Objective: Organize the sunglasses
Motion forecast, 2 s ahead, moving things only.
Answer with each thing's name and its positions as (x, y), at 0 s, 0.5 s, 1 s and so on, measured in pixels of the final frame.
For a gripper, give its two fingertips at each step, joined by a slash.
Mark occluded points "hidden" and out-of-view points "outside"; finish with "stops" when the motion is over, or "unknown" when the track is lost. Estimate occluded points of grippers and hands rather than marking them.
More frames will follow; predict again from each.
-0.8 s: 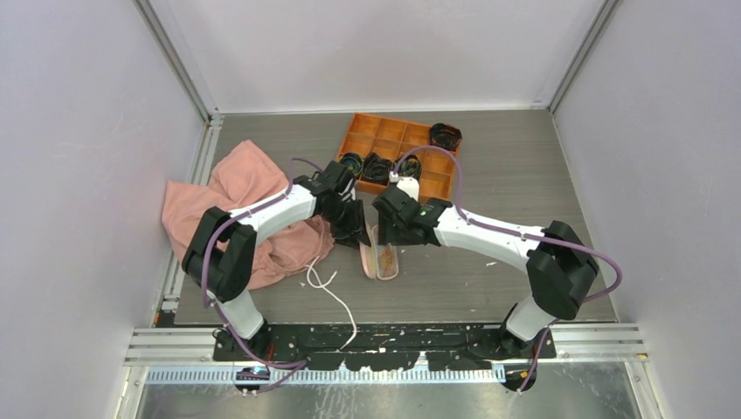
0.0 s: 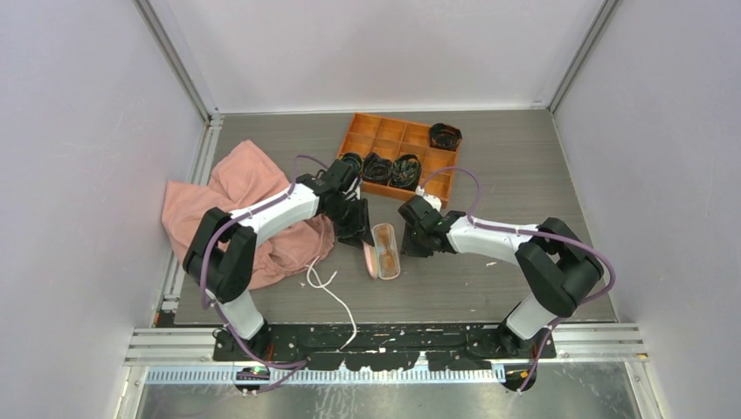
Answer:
robot's left gripper: (364, 247)/(373, 244) (373, 243)/(380, 241) (383, 248)/(390, 247) (383, 244)/(390, 243) (342, 211)/(354, 211)
robot's right gripper: (402, 251)/(408, 252) (398, 250)/(403, 251) (391, 251)/(396, 252) (393, 253)/(399, 255) (441, 196)/(477, 205)

